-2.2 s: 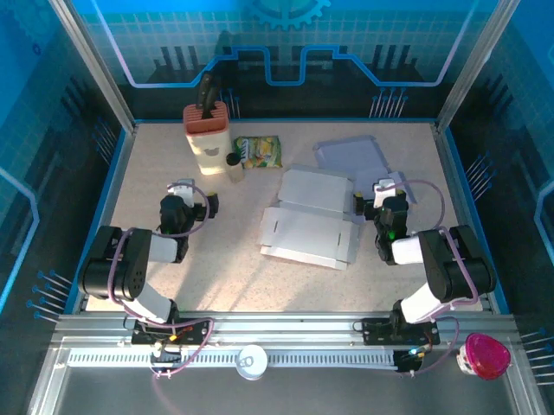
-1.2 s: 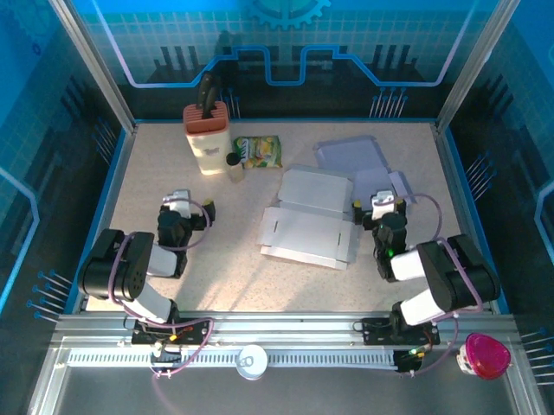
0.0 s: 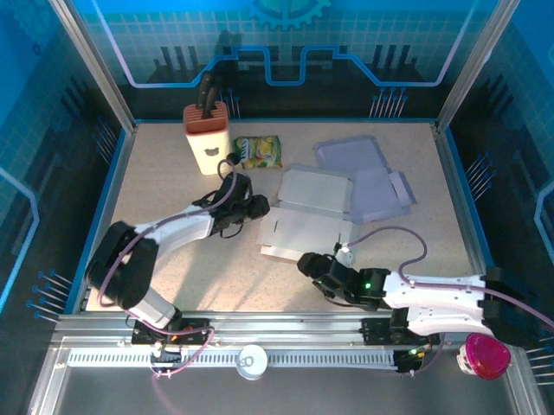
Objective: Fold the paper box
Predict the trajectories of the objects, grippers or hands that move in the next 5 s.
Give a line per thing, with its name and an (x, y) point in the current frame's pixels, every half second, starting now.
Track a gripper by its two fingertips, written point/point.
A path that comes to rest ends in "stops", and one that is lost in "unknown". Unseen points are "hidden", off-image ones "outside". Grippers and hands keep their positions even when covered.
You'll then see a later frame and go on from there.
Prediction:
white paper box: (311, 218) (311, 217) (312, 215) (313, 212) (312, 205) (311, 180) (313, 180) (309, 201) (299, 212) (289, 222) (287, 223)
robot's left gripper: (254, 210)/(265, 206) (264, 207)/(273, 204) (264, 210)/(272, 208) (265, 211)/(272, 209) (261, 212)/(271, 209) (231, 183)/(252, 180) (204, 192)/(226, 191) (196, 203)/(219, 200) (197, 217)/(221, 213) (203, 221)/(228, 219) (215, 230)/(239, 235)
robot's right gripper: (303, 261)/(316, 274) (293, 251)/(300, 268) (294, 247)/(299, 264) (303, 241)/(305, 251) (305, 239)/(305, 239) (306, 181)/(306, 181) (308, 182)/(308, 182) (304, 196)/(304, 196) (285, 195)/(285, 195) (275, 201)/(275, 201) (270, 197)/(270, 197)

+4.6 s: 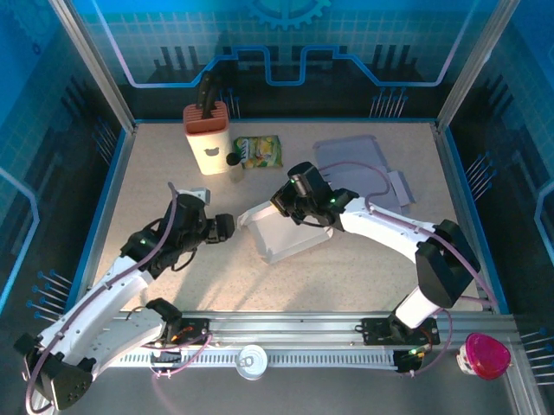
white paper box: (287, 224) (287, 223) (287, 223) (287, 226) (287, 235) (290, 233) (286, 228) (279, 225) (285, 230) (292, 236) (296, 239)
robot's left gripper: (205, 223)/(229, 221) (214, 225)/(238, 230) (221, 218)/(237, 223) (233, 221)/(234, 221) (231, 230)/(232, 230) (234, 234)/(235, 234) (234, 237)/(235, 237) (217, 227)/(231, 223) (210, 220)/(220, 215) (227, 239)/(243, 242) (233, 239)/(253, 244)
robot's right gripper: (274, 202)/(274, 202) (270, 197)/(270, 197) (270, 199)/(270, 199) (277, 188)/(286, 203) (275, 202)/(279, 213) (280, 199)/(282, 205) (277, 198)/(277, 198) (279, 202)/(279, 202) (283, 203)/(283, 203) (294, 203)/(294, 203) (297, 205)/(297, 205)

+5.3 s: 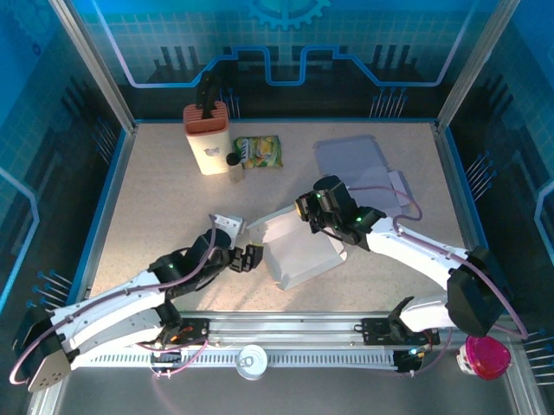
robot's left gripper: (236, 238)/(259, 247) (242, 242)/(242, 242) (243, 241)/(243, 241) (242, 237)/(242, 237) (226, 242)/(239, 237) (232, 243)/(243, 236) (239, 239)/(240, 239) (241, 228)/(241, 228) (246, 223)/(246, 223) stops
robot's right gripper: (298, 204)/(298, 204) (296, 203)/(296, 203) (293, 195)/(298, 215) (280, 182)/(287, 203) (286, 193)/(296, 214) (287, 196)/(298, 216) (285, 195)/(295, 214) (278, 187)/(287, 209) (280, 188)/(285, 205) (285, 189)/(287, 198) (288, 192)/(288, 194)

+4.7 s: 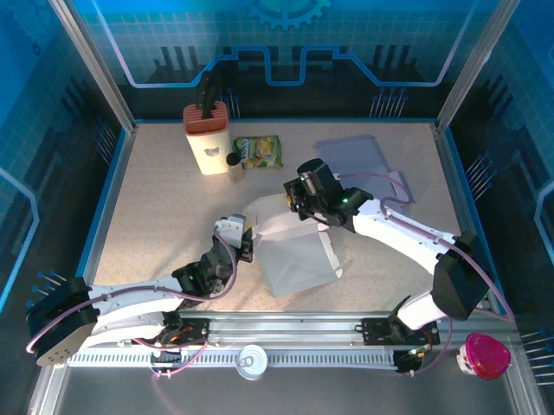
white paper box: (292, 239) (293, 235) (294, 230) (293, 228) (292, 226) (292, 225) (289, 223) (283, 221) stops
robot's left gripper: (247, 223)/(247, 223) (247, 224)/(247, 224) (228, 221)/(250, 226) (236, 204)/(257, 198) (244, 207)/(261, 198) (254, 212)/(268, 204) (250, 210)/(265, 202) (205, 232)/(213, 228) (209, 241)/(213, 240) (215, 238)/(223, 237) (223, 235)/(234, 235)
robot's right gripper: (287, 190)/(289, 196) (288, 193)/(288, 194) (290, 194)/(290, 194) (285, 193)/(285, 193) (285, 194)/(285, 194) (285, 193)/(285, 193) (285, 194)/(285, 194) (270, 193)/(270, 193) (264, 199)/(264, 199) stops

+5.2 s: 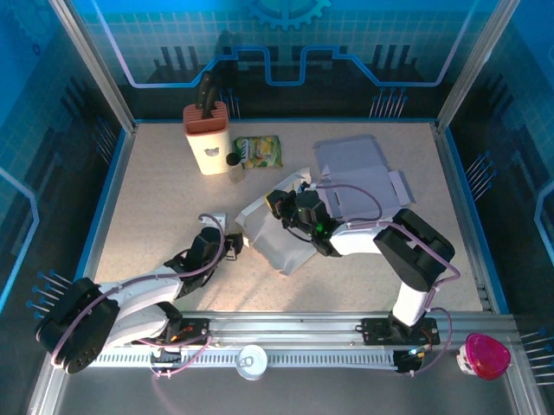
robot's left gripper: (225, 233)/(238, 234) (237, 231)/(247, 234) (242, 234)/(254, 239) (241, 233)/(253, 237) (241, 233)/(251, 236) (238, 232)/(249, 235) (239, 229)/(248, 231) (242, 227)/(249, 229) (244, 226)/(250, 227) (246, 224)/(254, 225) (248, 222)/(249, 222)

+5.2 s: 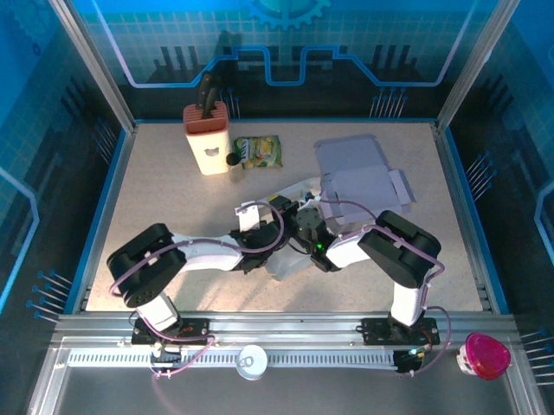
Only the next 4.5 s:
white paper box: (287, 227) (287, 227) (280, 220) (274, 217) (285, 230) (284, 234) (282, 235) (282, 235) (282, 219) (286, 218)
robot's left gripper: (247, 221)/(248, 221) (247, 221)/(248, 220) (245, 219)/(246, 219) (233, 211)/(234, 211) (247, 206)/(248, 206) (247, 209)/(249, 209) (247, 212)/(248, 212) (248, 211)/(249, 211) (243, 204)/(244, 204) (252, 197)/(252, 197)
robot's right gripper: (270, 199)/(270, 199) (270, 200)/(270, 200) (269, 200)/(270, 203) (289, 181)/(295, 197) (330, 180)/(343, 193) (337, 190)/(348, 197) (314, 200)/(329, 206) (300, 197)/(315, 203) (315, 177)/(330, 182) (339, 174)/(344, 175)

